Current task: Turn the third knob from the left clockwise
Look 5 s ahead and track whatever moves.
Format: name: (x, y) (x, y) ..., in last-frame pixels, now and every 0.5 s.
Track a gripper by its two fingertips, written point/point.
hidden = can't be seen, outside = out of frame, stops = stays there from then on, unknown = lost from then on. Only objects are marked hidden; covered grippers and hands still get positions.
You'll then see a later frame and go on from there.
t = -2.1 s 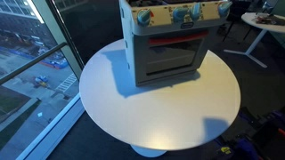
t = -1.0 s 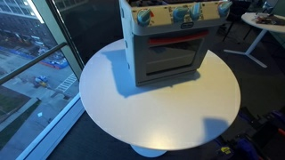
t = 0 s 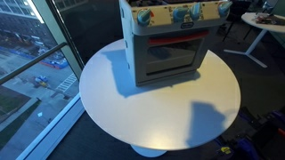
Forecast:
black robot gripper: outside outside outside outside outside outside outside (204, 8)/(228, 5) (200, 7)/(224, 5) (196, 7)/(221, 4) (195, 8)/(220, 5)

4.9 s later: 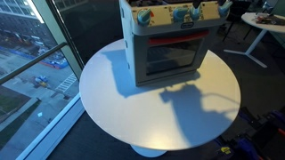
black robot gripper: (195, 8)/(220, 5) (193, 8)/(217, 6) (195, 9)/(210, 8) (197, 10)/(205, 9) (198, 9)/(202, 9) (198, 9)/(202, 9) (198, 8)/(202, 10) (198, 7)/(201, 10) (198, 7)/(201, 10) (198, 6)/(205, 12) (200, 3)/(214, 15)

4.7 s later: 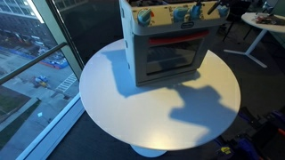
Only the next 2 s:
black robot gripper: (198, 5)/(208, 14) (201, 1)/(220, 15) (210, 6)/(231, 17) outside outside

